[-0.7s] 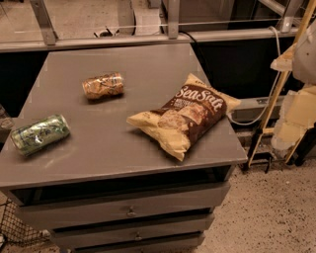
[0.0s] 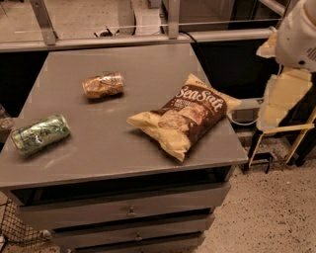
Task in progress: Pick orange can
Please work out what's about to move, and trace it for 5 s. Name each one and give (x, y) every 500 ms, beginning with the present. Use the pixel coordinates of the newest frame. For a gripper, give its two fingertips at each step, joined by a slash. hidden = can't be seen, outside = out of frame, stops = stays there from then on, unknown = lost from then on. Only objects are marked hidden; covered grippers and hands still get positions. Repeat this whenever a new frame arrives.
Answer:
robot gripper: (264, 128)/(258, 53) (222, 94)/(214, 28) (186, 80)/(181, 21) (162, 78)/(162, 22) (150, 79)/(150, 27) (135, 82)/(134, 33) (122, 86)/(121, 40) (110, 91)/(109, 48) (102, 97)/(100, 55) (97, 101)/(93, 59) (95, 104)/(90, 62)

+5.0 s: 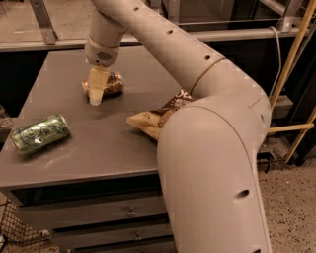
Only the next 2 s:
orange can: (103, 85) (103, 85) (105, 85) (109, 81) (113, 71)
robot gripper: (95, 104)/(90, 62) (98, 105)/(92, 66) (101, 101)/(97, 71) (105, 94)/(101, 72) (107, 83)/(103, 61)

